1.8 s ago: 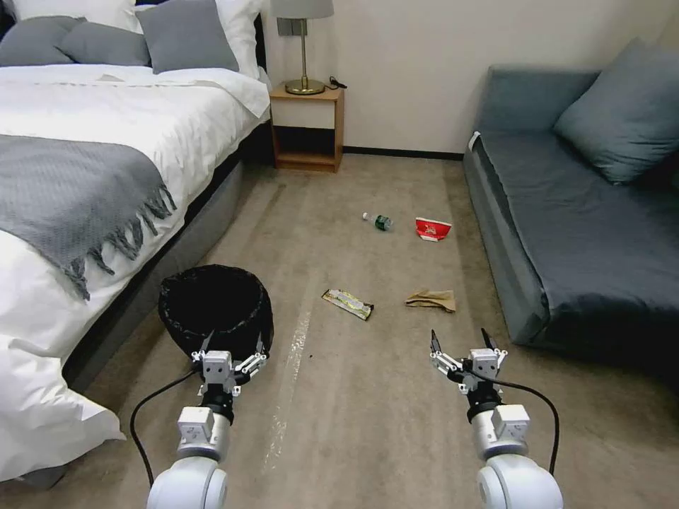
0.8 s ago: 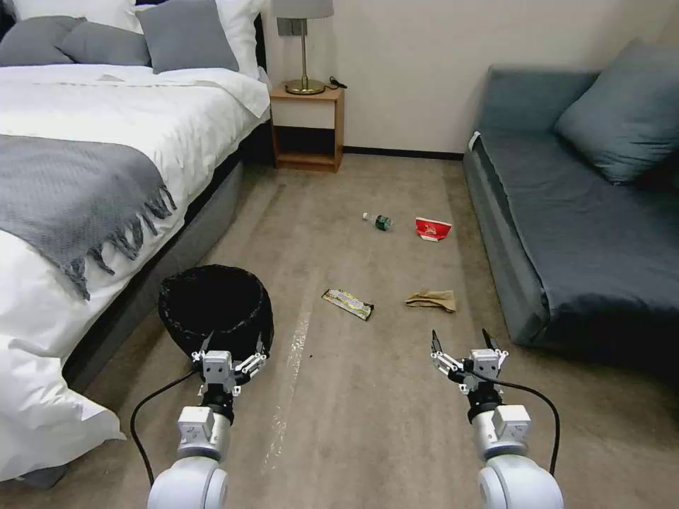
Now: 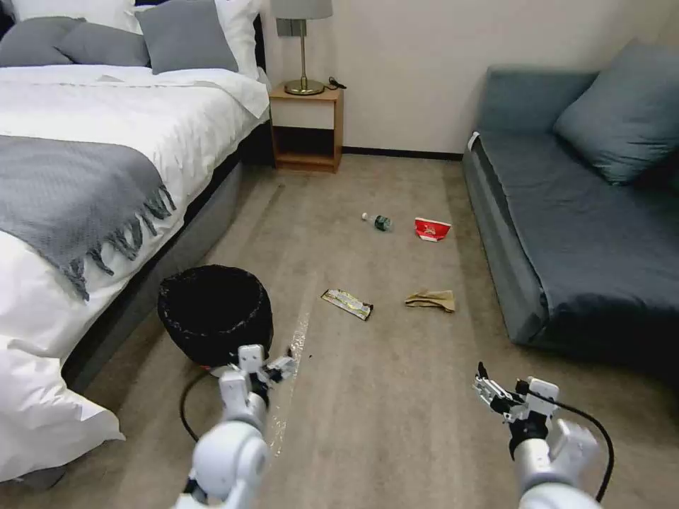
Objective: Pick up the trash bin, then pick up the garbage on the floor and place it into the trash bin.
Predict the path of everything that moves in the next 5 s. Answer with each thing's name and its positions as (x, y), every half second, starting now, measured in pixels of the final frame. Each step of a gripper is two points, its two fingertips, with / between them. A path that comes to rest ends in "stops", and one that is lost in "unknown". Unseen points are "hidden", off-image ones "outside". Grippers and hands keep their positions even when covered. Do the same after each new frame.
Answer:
robot's left gripper: (251, 357)/(293, 351) (206, 320)/(251, 315) (140, 305)/(186, 293) (109, 283)/(152, 268) (144, 284)/(184, 271) (149, 299)/(188, 287) (154, 310)/(191, 295) (156, 320)/(193, 304) (166, 324)/(190, 312) (180, 319)/(184, 317) (167, 313)/(168, 313)
robot's right gripper: (537, 386)/(483, 367) (531, 383)/(482, 367) (526, 386)/(478, 370) (526, 390)/(479, 374) (535, 392)/(487, 375) (534, 393)/(486, 376) (530, 398)/(483, 380) (530, 395)/(483, 378) (527, 395)/(480, 379) stops

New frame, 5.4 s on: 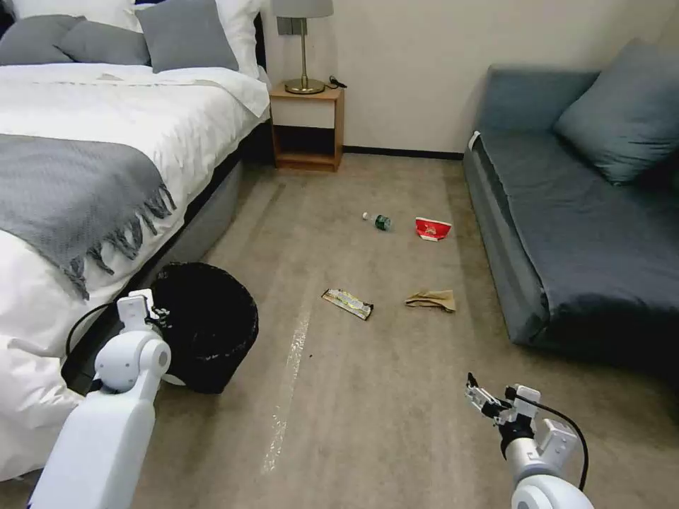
trash bin with black liner: (199, 327) (170, 322) (171, 317) (176, 318) (186, 322) (185, 326) (187, 323) stops
yellow and silver snack wrapper: (348, 304) (348, 304) (348, 304) (348, 304) (348, 304) (348, 304) (347, 305) (347, 314) (347, 325) (347, 341) (348, 360)
crumpled brown paper: (432, 301) (432, 301) (432, 301) (432, 301) (432, 301) (432, 301) (432, 302) (434, 311) (437, 321) (441, 336) (446, 356)
robot's left gripper: (153, 310)/(154, 310) (114, 306)/(115, 306) (115, 299)/(117, 299) (121, 302)/(123, 302) (135, 306)/(136, 306) (135, 308)/(136, 308) (136, 306)/(138, 306) stops
robot's right gripper: (515, 394)/(470, 377) (508, 393)/(464, 378) (495, 395)/(450, 383) (486, 395)/(442, 385) (487, 398)/(443, 388) (485, 402)/(440, 392) (483, 402)/(439, 393) (482, 403)/(438, 394) stops

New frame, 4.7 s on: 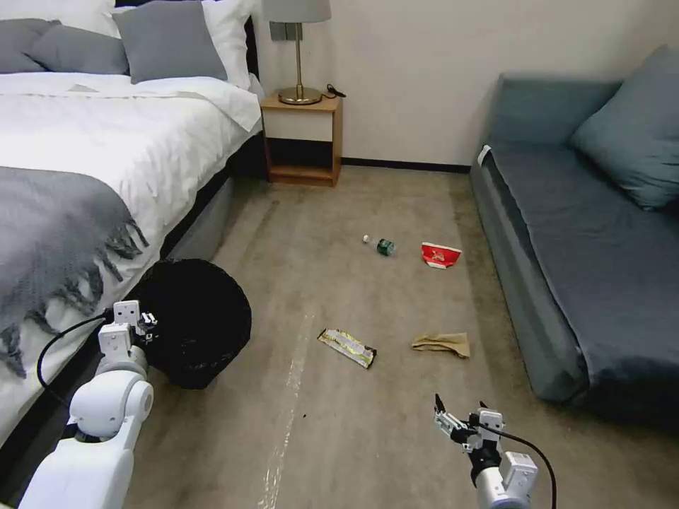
trash bin with black liner: (190, 322) (191, 322) (196, 321) (204, 319) (212, 316) (212, 322) (233, 324) (244, 324) stops
yellow and silver snack wrapper: (347, 348) (348, 368) (349, 394) (350, 425) (351, 445) stops
crumpled brown paper: (442, 344) (449, 365) (458, 391) (466, 421) (472, 440) stops
robot's left gripper: (141, 307)/(142, 307) (142, 307)/(143, 307) (147, 305)/(148, 305) (155, 304)/(156, 304) (164, 303)/(165, 303) (164, 303)/(165, 303) (191, 309)/(192, 309) (200, 308)/(201, 308) (204, 309)/(204, 309) (191, 302)/(192, 302) (197, 303)/(198, 303)
robot's right gripper: (482, 407)/(438, 399) (481, 408)/(437, 400) (481, 409)/(437, 402) (480, 409)/(436, 402) (476, 374)/(434, 375) (437, 375)/(404, 392) (418, 405)/(390, 428) (406, 424)/(380, 452) (396, 427)/(371, 457) (383, 424)/(359, 457) (380, 431)/(360, 466)

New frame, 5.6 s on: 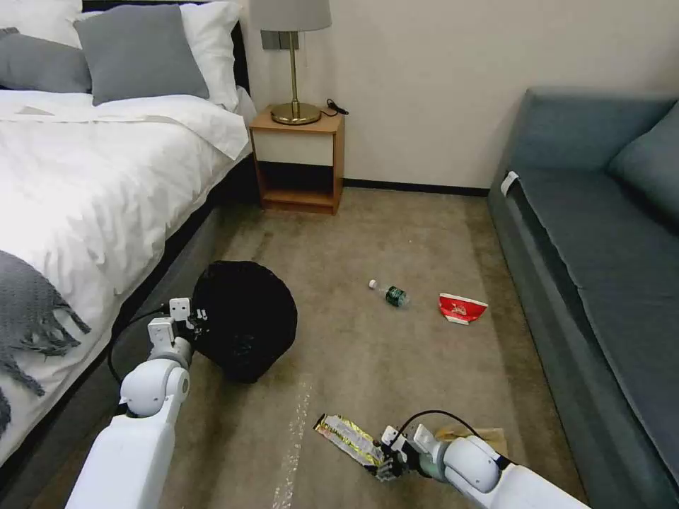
trash bin with black liner: (243, 320) (244, 320) (245, 319) (247, 319) (251, 320) (264, 317) (282, 316) (291, 315) (294, 314) (291, 314) (281, 316)
yellow and silver snack wrapper: (351, 445) (350, 445) (351, 443) (361, 429) (372, 379) (366, 302) (328, 262) (292, 279) (290, 301) (299, 320) (287, 325)
robot's left gripper: (201, 303)/(202, 303) (205, 305)/(205, 305) (204, 303)/(205, 303) (205, 303)/(206, 303) (207, 303)/(208, 303) (224, 299)/(225, 299) (244, 296)/(245, 296) (252, 296)/(252, 296) (254, 295)/(255, 295) (251, 295)/(252, 295) (241, 299)/(242, 299)
robot's right gripper: (385, 436)/(369, 468) (387, 442)/(373, 472) (380, 454)/(376, 463) (381, 456)/(381, 457) (395, 406)/(395, 406) (376, 318)/(376, 318) (322, 287)/(322, 287) (300, 312)/(300, 312) (312, 324)/(309, 326) (324, 316)/(303, 330) (388, 307)/(359, 327)

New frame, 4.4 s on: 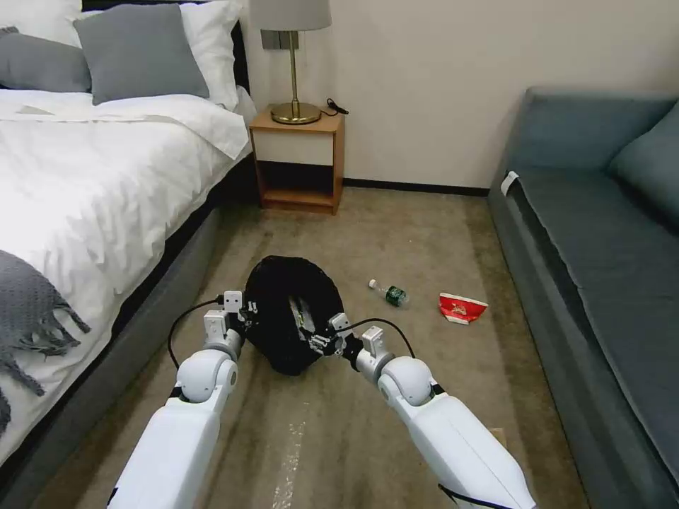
trash bin with black liner: (293, 314) (283, 315) (274, 320) (272, 322) (270, 324) (271, 326) (271, 326) (268, 325) (267, 324) (269, 321) (281, 319)
yellow and silver snack wrapper: (301, 319) (289, 324) (280, 329) (281, 330) (281, 330) (282, 331) (283, 331) (278, 330) (278, 329) (281, 326) (290, 324)
crumpled brown paper: (472, 440) (472, 440) (472, 440) (472, 440) (472, 440) (472, 440) (470, 438) (470, 433) (467, 401) (456, 320) (409, 260)
robot's left gripper: (252, 295)/(253, 295) (243, 297)/(244, 297) (233, 304)/(234, 304) (235, 307)/(236, 306) (234, 315)/(235, 315) (232, 317)/(232, 317) (231, 315)/(232, 315) (225, 311)/(226, 311) (225, 311)/(225, 311) (228, 310)/(229, 309) (238, 305)/(239, 305)
robot's right gripper: (321, 319)/(303, 331) (368, 302)/(338, 321) (447, 335)/(424, 363) (469, 376)/(453, 411) (473, 404)/(461, 442) (481, 416)/(470, 454) (480, 430)/(475, 449) (479, 438)/(479, 438) (474, 405)/(474, 405) (459, 318)/(459, 318) (413, 261)/(412, 262)

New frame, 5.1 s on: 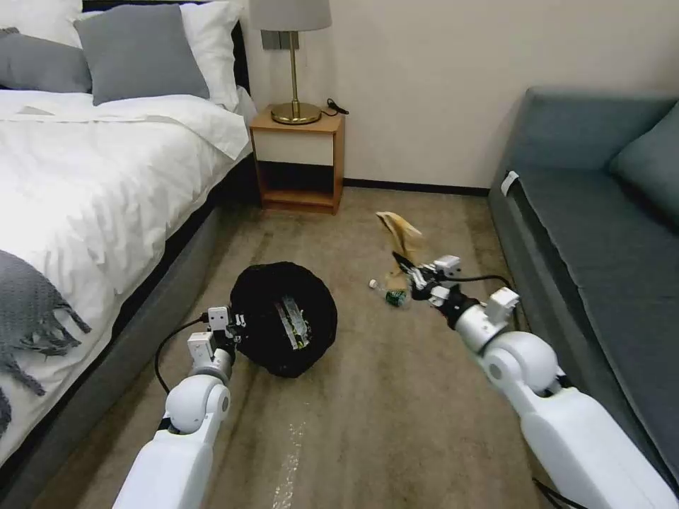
trash bin with black liner: (283, 318) (285, 316) (286, 314) (283, 315) (280, 318) (277, 315) (268, 317) (260, 318) stops
yellow and silver snack wrapper: (292, 323) (296, 321) (296, 320) (291, 322) (282, 327) (276, 323) (267, 325) (259, 327) stops
crumpled brown paper: (400, 248) (336, 258) (295, 300) (291, 311) (281, 322) (279, 318) (272, 319) (264, 320) stops
robot's left gripper: (239, 306)/(239, 306) (242, 305)/(243, 305) (244, 303)/(245, 303) (241, 306)/(242, 306) (238, 308)/(239, 308) (233, 304)/(234, 304) (224, 307)/(225, 307) (216, 307)/(217, 307) stops
robot's right gripper: (404, 258)/(404, 258) (346, 256)/(346, 256) (295, 307)/(295, 307) (303, 305)/(288, 312) (327, 309)/(296, 321) (391, 296)/(358, 303) (455, 310)/(420, 309) (492, 347)/(454, 343) (498, 352)/(460, 347) (508, 359)/(470, 352) (507, 362)/(470, 355)

